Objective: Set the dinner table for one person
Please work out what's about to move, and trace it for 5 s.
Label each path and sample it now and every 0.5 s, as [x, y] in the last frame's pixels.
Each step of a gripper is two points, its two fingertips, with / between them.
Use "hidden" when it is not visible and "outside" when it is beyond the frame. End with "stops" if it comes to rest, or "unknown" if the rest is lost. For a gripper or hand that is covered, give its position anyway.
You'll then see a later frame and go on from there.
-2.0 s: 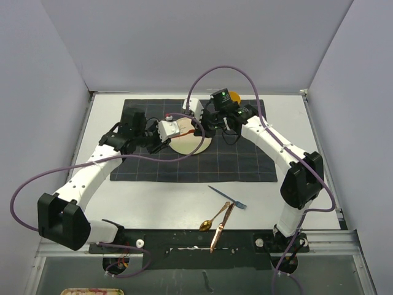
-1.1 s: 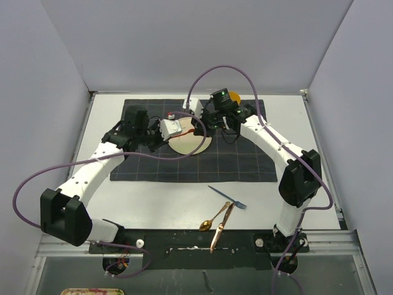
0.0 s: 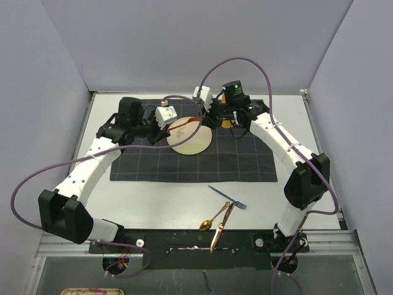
orange fork: [182, 125] [179, 115] [183, 109] [185, 111] [187, 111] [188, 114] [188, 116] [184, 113] [181, 108] [185, 112] [190, 116]
robot's left gripper: [170, 133]/[170, 134] [169, 127]/[170, 128] [177, 126]/[177, 127] [179, 128]/[179, 129] [179, 129]/[180, 129] [180, 131]/[180, 132] [181, 134]/[181, 134] [177, 129]/[177, 129] [176, 125]/[176, 125] [184, 132]/[184, 132] [186, 135]/[186, 135]
robot's right gripper: [200, 123]/[202, 118] [207, 117]/[210, 113] [207, 117]/[209, 116] [204, 110]/[206, 109] stops

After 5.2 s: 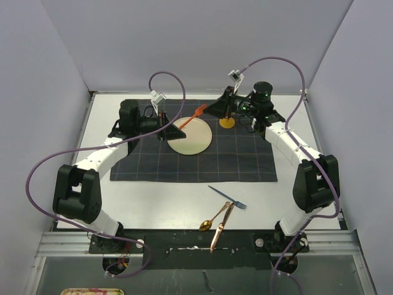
orange fork: [192, 117] [193, 119] [193, 119] [193, 120] [192, 119] [193, 117] [192, 118] [192, 119] [192, 119] [192, 125] [181, 120]
robot's left gripper: [186, 135]/[186, 135] [187, 137]/[187, 137] [187, 132]/[188, 134] [187, 131]/[190, 137] [175, 128]/[179, 135] [177, 123]/[181, 130] [174, 125]/[178, 134] [174, 133]/[175, 134] [175, 133]/[175, 134] [175, 137]/[175, 138] [166, 136]/[167, 137]
robot's right gripper: [203, 110]/[205, 109] [204, 110]/[204, 109] [204, 110]/[204, 109] [204, 110]/[204, 110] [204, 110]/[204, 109] [204, 109]/[204, 109] [204, 109]/[204, 109] [204, 110]/[205, 110] [204, 111]/[205, 110] [205, 111]/[206, 109] [212, 106]/[214, 105]

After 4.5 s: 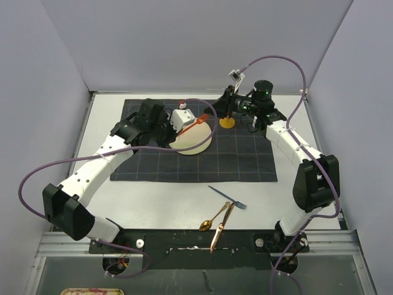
orange fork: [192, 125] [181, 120] [159, 117] [159, 122] [159, 126] [159, 129] [160, 129] [161, 129] [161, 130] [161, 132] [161, 133]
robot's left gripper: [174, 138]/[175, 139] [165, 136]/[166, 137] [154, 136]/[155, 136] [155, 138]/[156, 138] [156, 140]/[157, 140] [158, 143]/[159, 143] [159, 145]/[160, 145] [160, 143]/[161, 143] [159, 146]/[160, 146] stops
robot's right gripper: [205, 110]/[207, 108] [213, 106]/[215, 104] [224, 101]/[226, 100] [241, 105]/[245, 103] [249, 112]/[252, 110] [251, 113]/[254, 111] stops

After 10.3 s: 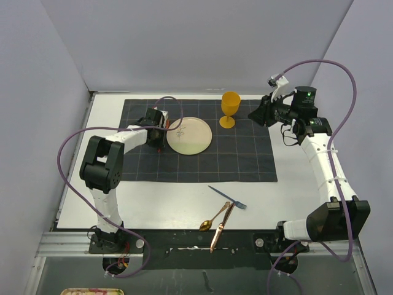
robot's left gripper: [159, 146]/[161, 147] [159, 147]/[160, 147] [159, 147]/[160, 147] [159, 147]/[160, 147] [158, 148]/[161, 148] [156, 147]/[162, 147] [156, 139]/[162, 140] [167, 147]/[170, 148] [177, 152]/[179, 154] [182, 168]/[182, 173] [193, 198]/[190, 204]
robot's right gripper: [249, 115]/[252, 114] [249, 115]/[252, 114] [249, 115]/[252, 114] [250, 115]/[252, 114] [250, 115]/[252, 114] [250, 114]/[252, 113] [250, 114]/[252, 113] [255, 119]/[258, 118] [260, 123]/[264, 121] [260, 149]/[263, 145] [262, 146]/[265, 143]

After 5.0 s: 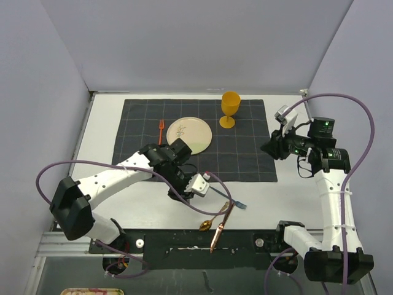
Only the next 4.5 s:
robot's left gripper: [193, 198]/[190, 204] [203, 198]/[199, 203] [212, 195]/[208, 200] [217, 193]/[214, 197] [220, 189]/[217, 193] [217, 191]/[214, 195] [217, 193]/[214, 197] [221, 189]/[218, 193] stops
robot's right gripper: [261, 147]/[265, 144] [269, 139]/[273, 136] [272, 134]/[276, 132] [274, 131]/[277, 129] [274, 128]/[278, 126] stops

